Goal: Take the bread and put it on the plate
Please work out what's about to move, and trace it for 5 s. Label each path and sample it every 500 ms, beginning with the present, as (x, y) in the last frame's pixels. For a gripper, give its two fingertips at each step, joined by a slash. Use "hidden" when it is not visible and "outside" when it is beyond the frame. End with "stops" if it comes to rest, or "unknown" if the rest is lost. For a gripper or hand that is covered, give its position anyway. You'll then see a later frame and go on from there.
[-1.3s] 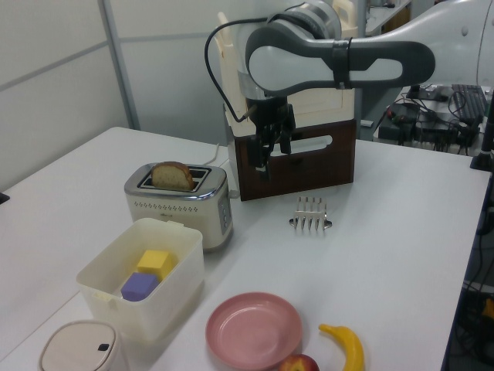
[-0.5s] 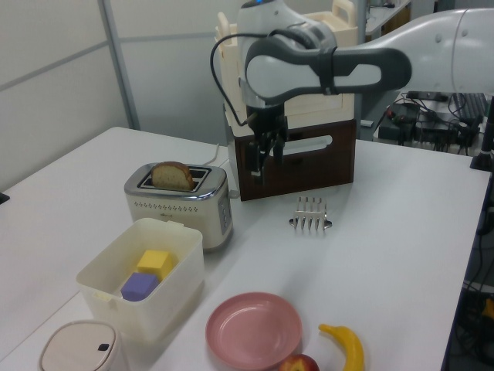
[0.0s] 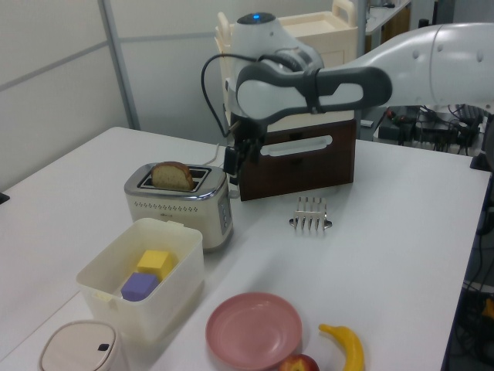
slice of bread: (174, 190) (174, 190) (174, 190) (171, 177) (168, 161) (192, 159) (236, 198) (266, 248) (273, 290) (263, 318) (254, 330)
gripper: (253, 162)/(235, 182) (228, 158)/(210, 179) (201, 159)/(184, 179) (181, 176)/(177, 180) (173, 148)/(171, 151) (195, 145)/(192, 147) (235, 178)/(232, 181) (258, 226)/(257, 229) (266, 274)/(266, 278) (246, 296)/(245, 305) (238, 258)/(229, 287)

